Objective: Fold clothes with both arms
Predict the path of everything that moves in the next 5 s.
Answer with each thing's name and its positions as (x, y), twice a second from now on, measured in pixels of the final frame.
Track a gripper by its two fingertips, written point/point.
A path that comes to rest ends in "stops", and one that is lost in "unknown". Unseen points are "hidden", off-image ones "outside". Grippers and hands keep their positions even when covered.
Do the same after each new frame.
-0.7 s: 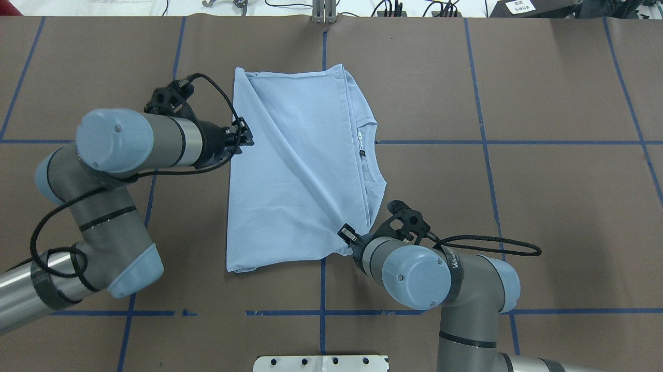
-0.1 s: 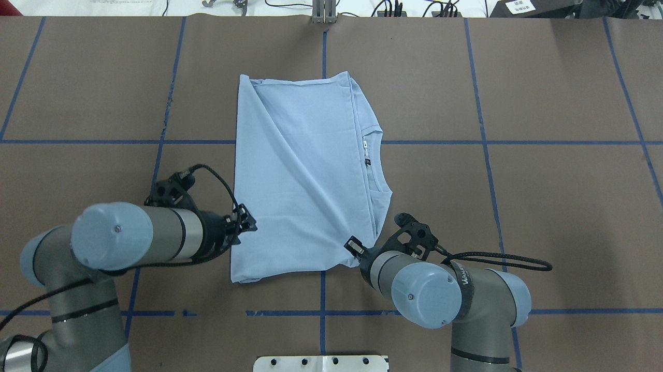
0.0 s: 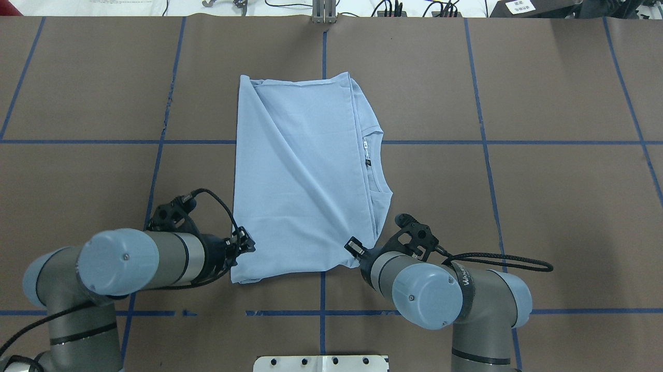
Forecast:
light blue T-shirt: (307, 177) (307, 178) (307, 178) (310, 182) (323, 203) (326, 187) (327, 177) (325, 171) stops
robot's left gripper: (238, 257)/(253, 245) (231, 288)/(250, 274) (235, 287)/(247, 278) (247, 281)/(248, 281) (262, 302)/(262, 302) (271, 233)/(272, 232) (260, 169)/(261, 168) (253, 127)/(254, 126) (226, 93)/(243, 85) (155, 75)/(178, 72) (14, 61)/(39, 67)
robot's right gripper: (360, 255)/(361, 255) (360, 255)/(361, 256) (360, 255)/(361, 256) (361, 258)/(363, 259) (381, 290)/(383, 291) (380, 213)/(381, 214) (371, 147)/(372, 149) (363, 125)/(364, 126) (379, 74)/(404, 91) (473, 56)/(506, 71) (625, 49)/outside

